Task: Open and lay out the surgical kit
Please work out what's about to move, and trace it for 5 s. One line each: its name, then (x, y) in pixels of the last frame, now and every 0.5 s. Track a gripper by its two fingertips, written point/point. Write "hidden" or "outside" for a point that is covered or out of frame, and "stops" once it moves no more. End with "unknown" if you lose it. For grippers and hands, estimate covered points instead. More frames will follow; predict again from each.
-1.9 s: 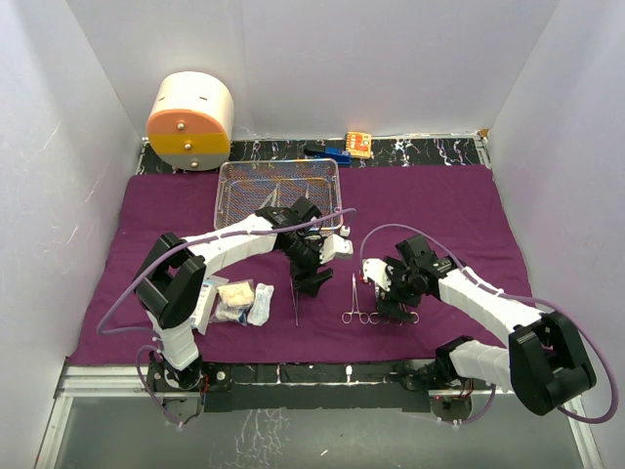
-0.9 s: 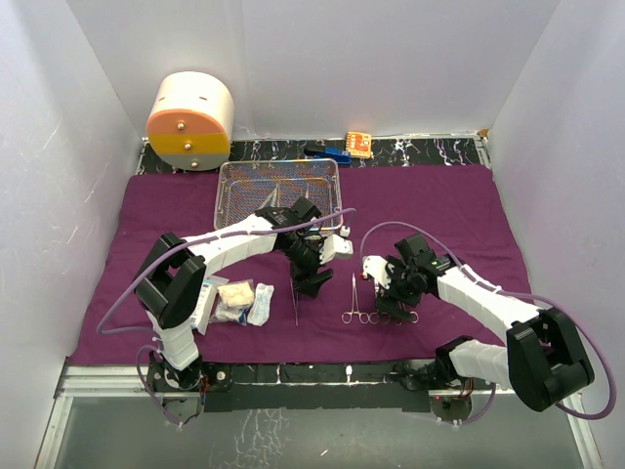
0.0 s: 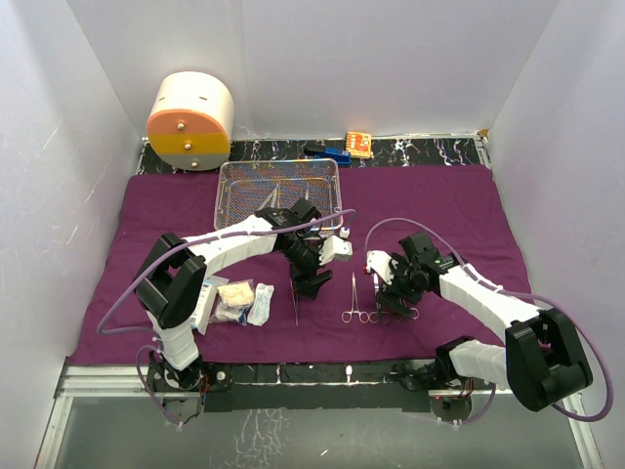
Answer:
robot's left gripper: (314, 279)/(315, 298) (314, 279)/(315, 299) (314, 279)/(315, 299) (314, 279)/(315, 299) (314, 279)/(315, 299) (315, 268)/(318, 289) (283, 191)/(301, 206) (294, 186)/(307, 192) (305, 189)/(313, 192) (307, 189)/(310, 190) (311, 186)/(312, 187)
robot's right gripper: (395, 311)/(405, 283) (395, 311)/(404, 283) (409, 290)/(423, 265) (432, 303)/(447, 280) (434, 305)/(447, 282) (431, 291)/(445, 266) (414, 221)/(438, 202) (408, 206)/(437, 196) (405, 208)/(434, 198) (403, 211)/(431, 201) (401, 207)/(426, 196)

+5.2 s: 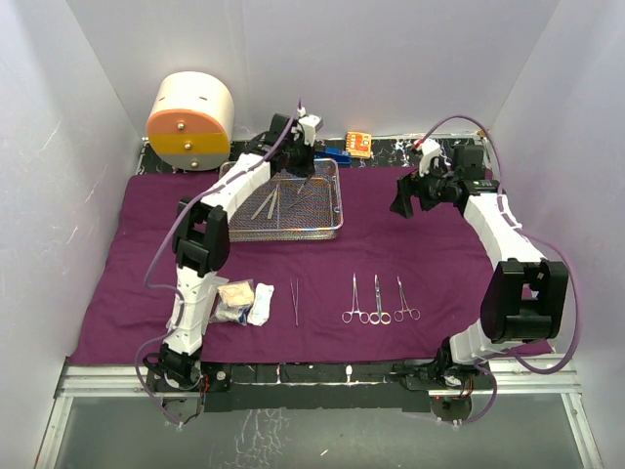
steel scalpel handle: (306, 182) (310, 191) (307, 206) (291, 202) (291, 203) (292, 205) (292, 206) (292, 207) (292, 207) (294, 205) (303, 208)
robot's left gripper: (313, 172)/(315, 172) (318, 173)/(319, 173) (313, 200)/(314, 200) (299, 191)/(300, 192) (303, 195)/(304, 196) (304, 196)/(305, 198) (304, 197)/(305, 198) (304, 197)/(305, 198) (304, 199)/(305, 200) (303, 199)/(306, 202) (298, 201)/(308, 212)
robot's right gripper: (390, 207)/(414, 194) (358, 205)/(375, 189) (330, 199)/(340, 187) (316, 187)/(326, 187) (305, 186)/(312, 190) (305, 186)/(308, 187) (305, 186)/(308, 188) (305, 190)/(307, 191) (305, 191)/(306, 191) (306, 192)/(306, 192) (313, 195)/(314, 195)

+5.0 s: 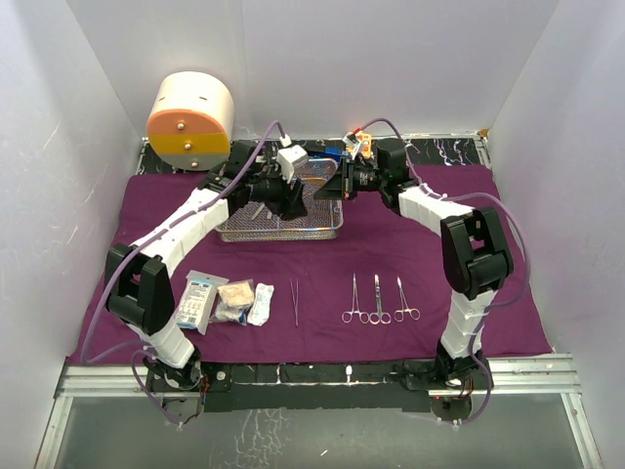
steel scalpel handle: (304, 208) (316, 210) (312, 221) (307, 232) (311, 250) (316, 268) (321, 289) (310, 296) (307, 298) stops
robot's left gripper: (298, 202)/(307, 212) (309, 211)/(312, 223) (318, 225)/(315, 236) (317, 235)/(314, 238) (316, 238)/(316, 240) (323, 258)/(324, 259) (329, 287)/(331, 288) (312, 293)/(315, 293) (309, 296)/(311, 296) stops
robot's right gripper: (313, 195)/(314, 195) (318, 196)/(319, 195) (309, 215)/(309, 214) (308, 217)/(308, 216) (309, 217)/(308, 213) (328, 205)/(334, 196) (387, 221)/(400, 213) (405, 216)/(421, 210) (403, 217)/(417, 211) stops

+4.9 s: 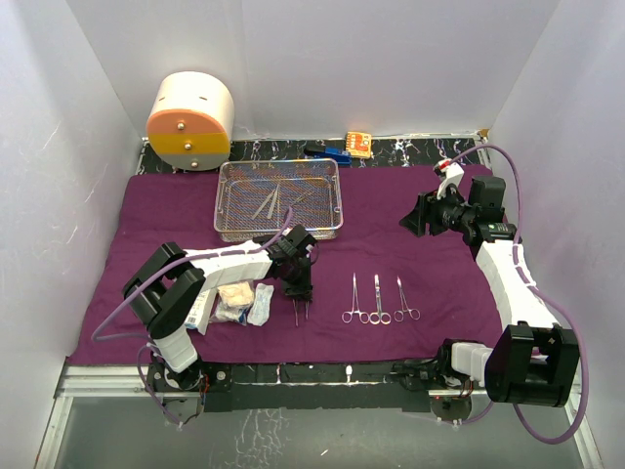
steel scalpel handle: (307, 301) (307, 303) (309, 304) (311, 307) (311, 307) (311, 307) (311, 307) (311, 307) (311, 307) (313, 307) (319, 308)
robot's left gripper: (309, 299)/(312, 299) (308, 304)/(312, 304) (308, 304)/(313, 304) (309, 304)/(314, 303) (307, 302)/(313, 302) (304, 293)/(311, 292) (307, 282)/(312, 282) (307, 282)/(312, 282) (308, 285)/(312, 285) (309, 286)/(311, 286) (321, 282)/(322, 282)
robot's right gripper: (401, 220)/(415, 215) (402, 220)/(415, 214) (402, 219)/(415, 214) (401, 219)/(415, 214) (400, 221)/(413, 215) (397, 226)/(409, 220) (394, 228)/(406, 222) (394, 228)/(405, 222) (394, 228)/(405, 221) (394, 228)/(405, 222) (390, 229)/(400, 223)

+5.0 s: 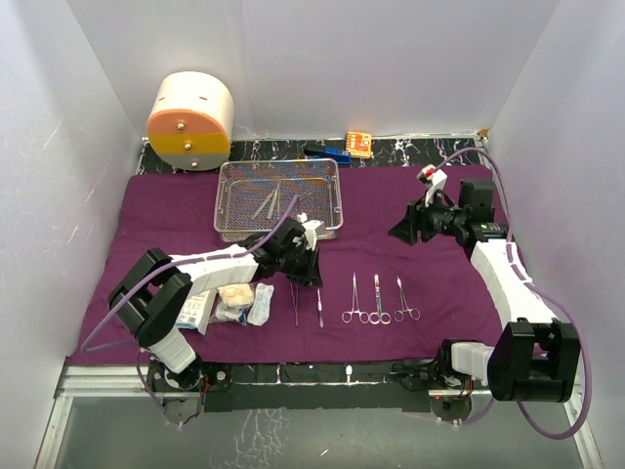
robot's left gripper: (321, 283)/(322, 284) (316, 287)/(317, 288) (313, 291)/(314, 292) (313, 291)/(313, 292) (311, 291)/(311, 293) (308, 290)/(307, 293) (311, 282)/(310, 286) (277, 229)/(281, 236) (225, 198)/(251, 211) stops
robot's right gripper: (389, 230)/(400, 223) (388, 230)/(398, 223) (388, 231)/(398, 224) (389, 231)/(399, 224) (389, 233)/(399, 226) (389, 233)/(399, 226) (384, 236)/(394, 227) (335, 287)/(339, 273) (324, 301)/(327, 288) (321, 299)/(322, 290) (319, 300)/(320, 294)

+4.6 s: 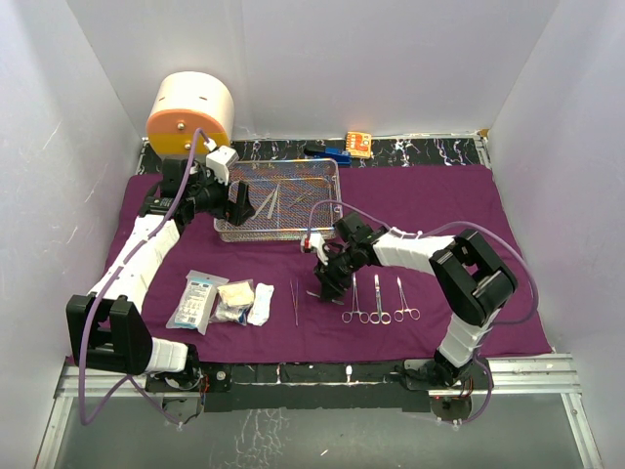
robot's right gripper: (320, 300)/(322, 291) (319, 300)/(320, 295) (319, 298)/(320, 296) (319, 294)/(320, 292) (321, 299)/(322, 294) (321, 300)/(322, 296) (320, 302)/(320, 299) (319, 304)/(320, 302) (319, 307)/(319, 305) (320, 294)/(321, 293) (314, 300)/(316, 292)

